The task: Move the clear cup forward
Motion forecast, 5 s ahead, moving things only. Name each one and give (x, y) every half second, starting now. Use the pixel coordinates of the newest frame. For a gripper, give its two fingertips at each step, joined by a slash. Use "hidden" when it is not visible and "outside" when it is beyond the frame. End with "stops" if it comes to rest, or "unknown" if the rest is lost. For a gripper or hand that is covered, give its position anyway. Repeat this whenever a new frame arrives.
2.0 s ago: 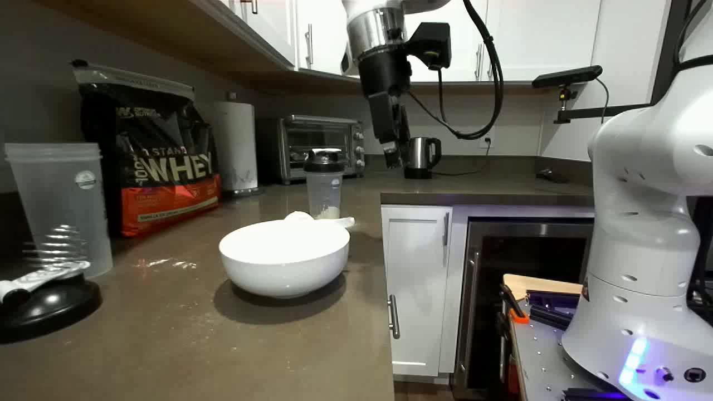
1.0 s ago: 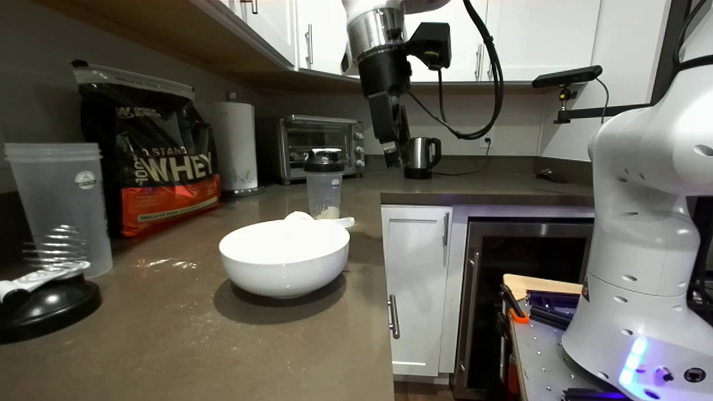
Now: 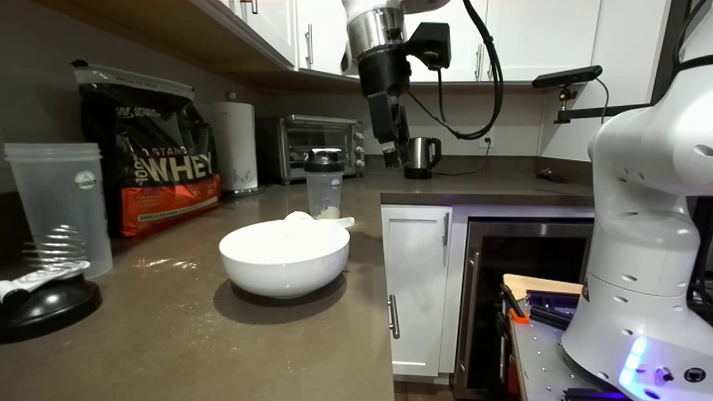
gripper: (405, 166)/(394, 170) (357, 169)/(338, 172) (307, 171)/(277, 166) (269, 171)/(230, 160) (222, 171)/(174, 157) (190, 168)/(135, 151) (180, 161)/(123, 142) (169, 157)/(109, 137) (160, 157)/(98, 136) (147, 150)/(83, 126) (143, 163)/(79, 142)

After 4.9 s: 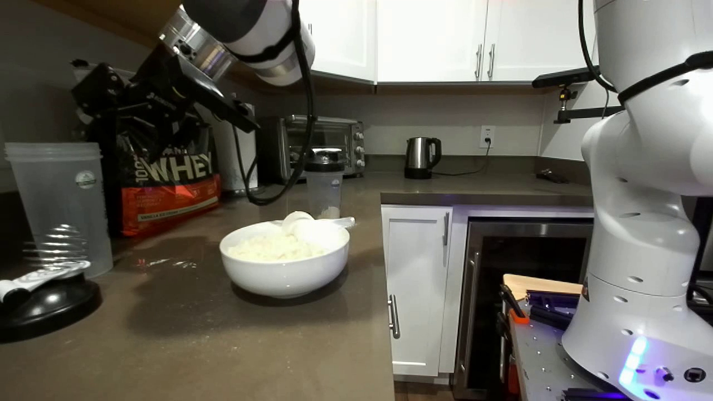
clear plastic cup: (64, 211) (64, 211) (63, 210) (59, 203) (55, 196) (67, 193) (97, 195) (139, 186) (183, 176) (226, 167) (255, 177)
gripper: (144, 161)/(80, 139) (138, 163)/(72, 142) (134, 171)/(67, 153) (125, 173)/(72, 161) (109, 168)/(89, 163) (125, 168)/(119, 166) (146, 172)/(140, 170) (181, 152)/(176, 150) (226, 139)/(222, 137) (255, 138)/(251, 137) (279, 146)/(275, 146)

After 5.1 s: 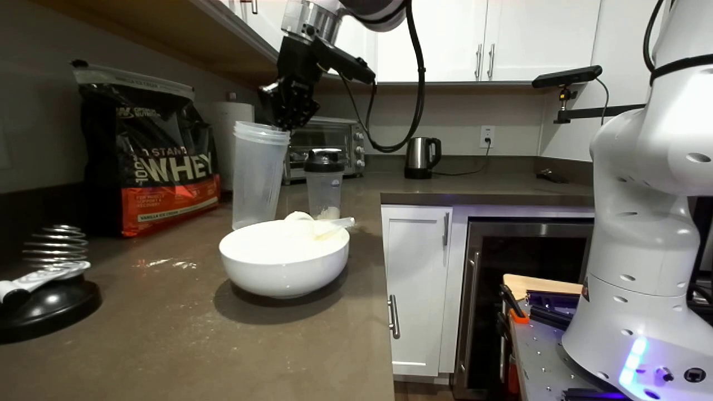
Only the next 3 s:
gripper: (281, 147)/(277, 147) (288, 150)/(285, 150) (284, 152)/(281, 152) (283, 157)/(280, 157) (287, 157)/(282, 157) (292, 152)/(274, 154) (294, 130)/(261, 131)

